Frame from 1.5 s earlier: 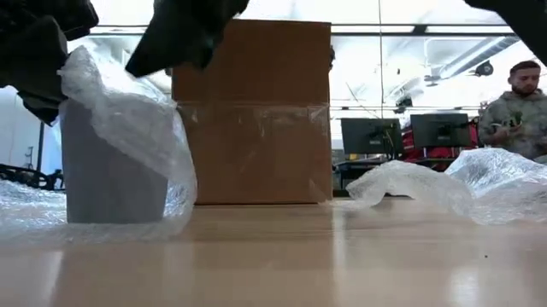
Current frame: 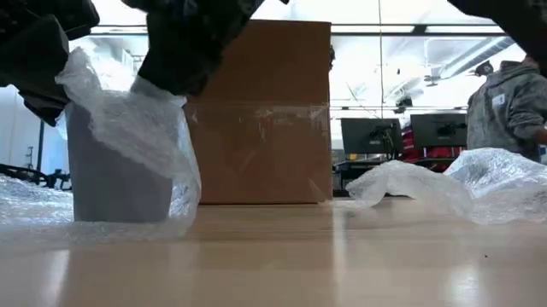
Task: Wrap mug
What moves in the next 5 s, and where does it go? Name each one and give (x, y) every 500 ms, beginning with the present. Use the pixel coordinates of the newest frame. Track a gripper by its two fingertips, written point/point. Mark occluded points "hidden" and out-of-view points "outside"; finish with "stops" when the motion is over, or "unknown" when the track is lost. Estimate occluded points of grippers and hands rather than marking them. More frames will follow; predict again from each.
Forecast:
gray mug: (121, 159) (127, 158) (132, 157) (137, 157) (148, 159) (147, 159) (151, 159) (153, 159) stops
clear bubble wrap sheet: (106, 165) (108, 167) (111, 169) (113, 171) (120, 172) (120, 172) (122, 171) (127, 172) (122, 175) stops
left gripper: (74, 102)/(58, 126) (86, 93)/(57, 109) (99, 83)/(57, 91) (109, 80)/(60, 80) (101, 102)/(85, 107) (97, 102)/(84, 107) (124, 80)/(109, 82) (112, 100)/(100, 110) (119, 101)/(104, 109) (124, 103)/(109, 109) (123, 103)/(109, 109)
right gripper: (128, 97)/(141, 104) (141, 105)/(154, 111) (154, 113)/(167, 119) (164, 119)/(177, 125) (151, 113)/(165, 119) (143, 107)/(156, 113) (152, 119)/(166, 124) (150, 72)/(161, 83) (166, 120)/(179, 124) (172, 124)/(185, 127) (171, 128)/(184, 130)

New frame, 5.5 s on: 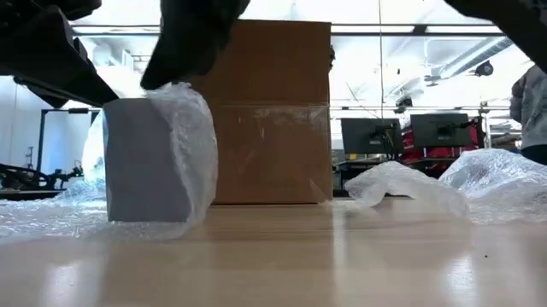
gray mug: (156, 159) (156, 159) (156, 159) (156, 159) (156, 159) (156, 159) (156, 159) (156, 159) (137, 159) (127, 159) (126, 159)
clear bubble wrap sheet: (119, 174) (115, 173) (115, 172) (115, 171) (115, 171) (115, 171) (113, 171) (112, 171) (87, 135) (85, 134) (88, 138)
left gripper: (121, 103)/(107, 109) (121, 102)/(108, 107) (71, 59)/(26, 84) (43, 21)/(2, 55) outside outside outside outside (115, 72)/(103, 65) (154, 85)/(141, 89) (100, 91)/(80, 93)
right gripper: (141, 84)/(150, 90) (150, 126)/(162, 130) (154, 126)/(167, 130) (127, 99)/(138, 106) (165, 61)/(173, 67) (235, 50)/(242, 54) (237, 92)/(244, 96) (220, 145)/(228, 149) (191, 138)/(199, 145) (182, 137)/(191, 144) (183, 140)/(192, 146)

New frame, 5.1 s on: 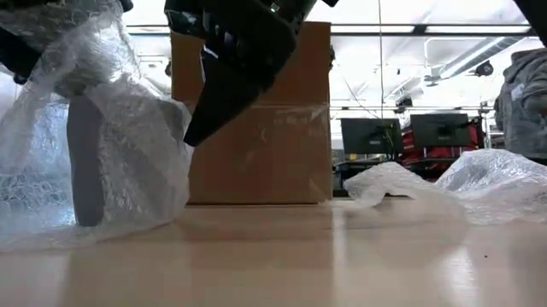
gray mug: (126, 159) (126, 159) (126, 159) (124, 159) (117, 159) (92, 158) (110, 159) (111, 159) (112, 159) (117, 159) (123, 159)
clear bubble wrap sheet: (88, 139) (85, 134) (85, 134) (85, 134) (87, 135) (93, 137) (88, 133) (94, 136) (99, 139) (106, 140) (114, 138)
left gripper: (90, 92)/(68, 94) (115, 78)/(98, 84) (118, 78)/(101, 84) (115, 78)/(98, 84) (114, 78)/(95, 85) (110, 78)/(85, 85) (118, 74)/(95, 80) (102, 69)/(74, 70) (87, 63)/(53, 60) (84, 67)/(53, 64) (91, 77)/(67, 77)
right gripper: (184, 141)/(192, 147) (184, 141)/(192, 147) (184, 141)/(192, 147) (182, 140)/(191, 146) (177, 131)/(185, 136) (159, 83)/(167, 88) (171, 42)/(179, 51) (167, 66)/(175, 74) (162, 90)/(172, 97) (163, 99)/(173, 105) (167, 97)/(178, 103)

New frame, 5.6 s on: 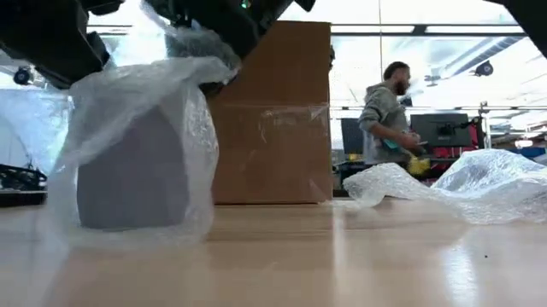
clear bubble wrap sheet: (123, 136) (125, 136) (127, 136) (129, 137) (131, 138) (131, 138) (131, 137) (131, 137) (131, 139) (136, 140) (139, 141)
left gripper: (99, 88)/(84, 94) (103, 88)/(86, 94) (108, 87)/(88, 93) (113, 83)/(90, 90) (125, 61)/(90, 77) (126, 52)/(84, 65) (99, 83)/(104, 70) (94, 90)/(122, 72) (86, 88)/(101, 61) (90, 87)/(108, 62) (97, 87)/(120, 68)
right gripper: (171, 96)/(185, 101) (172, 89)/(185, 94) (172, 82)/(185, 87) (173, 78)/(186, 83) (173, 86)/(186, 91) (171, 91)/(185, 96) (164, 83)/(178, 89) (161, 81)/(175, 86) (160, 86)/(173, 91) (158, 90)/(172, 94) (154, 86)/(167, 91)

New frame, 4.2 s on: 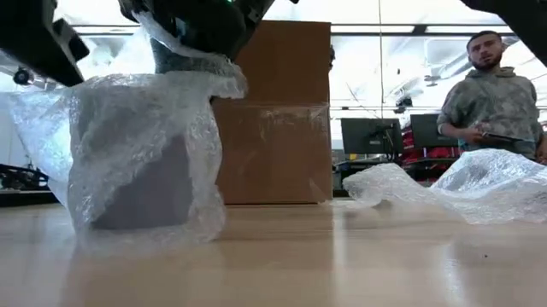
left gripper: (81, 87)/(88, 55) (97, 87)/(121, 67) (97, 87)/(120, 68) (98, 86)/(123, 70) (103, 79)/(133, 73) (98, 81)/(129, 74) (84, 90)/(111, 75) (69, 99)/(93, 75) (75, 89)/(96, 72) (92, 80)/(106, 51) (102, 68)/(110, 39)
right gripper: (159, 90)/(173, 94) (157, 90)/(171, 94) (151, 84)/(165, 89) (164, 75)/(177, 80) (161, 79)/(174, 83) (153, 84)/(168, 87) (150, 84)/(165, 87) stops

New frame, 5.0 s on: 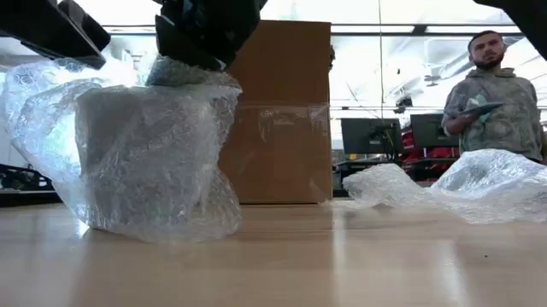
gray mug: (138, 159) (138, 159) (138, 159) (138, 159) (139, 159) (139, 159) (141, 159) (143, 159) (147, 159) (150, 159) (151, 159)
clear bubble wrap sheet: (127, 148) (129, 149) (131, 150) (131, 150) (131, 145) (132, 144) (130, 145) (134, 146) (142, 147) (149, 148) (150, 152)
left gripper: (102, 68)/(110, 39) (112, 81)/(120, 62) (120, 91)/(127, 80) (120, 85)/(129, 78) (113, 85)/(122, 76) (115, 83)/(125, 75) (81, 60)/(107, 40) (56, 92)/(85, 64) (66, 106)/(94, 80) (91, 101)/(119, 79) (98, 101)/(122, 81)
right gripper: (146, 84)/(162, 87) (142, 84)/(158, 87) (139, 84)/(155, 87) (137, 84)/(152, 87) (132, 82)/(146, 86) (145, 84)/(159, 87) (153, 86)/(168, 89) stops

